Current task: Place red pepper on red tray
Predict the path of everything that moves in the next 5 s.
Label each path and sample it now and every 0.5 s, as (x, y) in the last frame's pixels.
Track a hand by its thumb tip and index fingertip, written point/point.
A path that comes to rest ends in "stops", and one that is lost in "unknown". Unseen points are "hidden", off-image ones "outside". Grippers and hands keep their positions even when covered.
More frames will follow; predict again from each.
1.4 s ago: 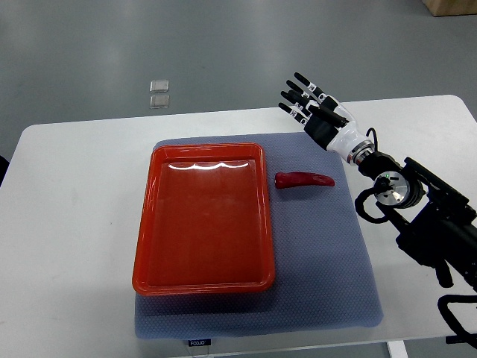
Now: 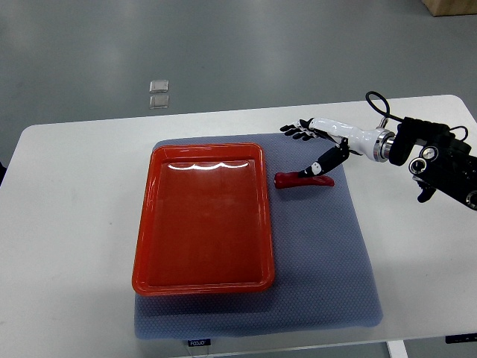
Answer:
red pepper: (303, 180) (303, 180) (303, 180) (303, 180) (300, 150) (286, 141) (257, 164) (227, 186) stops
black and white robot hand: (300, 175)/(285, 133) (299, 183)/(286, 144) (298, 191)/(287, 155) (295, 193)/(287, 168) (293, 161)/(285, 142) (280, 151)/(271, 136) (250, 173)/(240, 159) (221, 195)/(209, 181) (223, 195)/(205, 159) (233, 101)/(243, 68) (302, 98)/(309, 83)

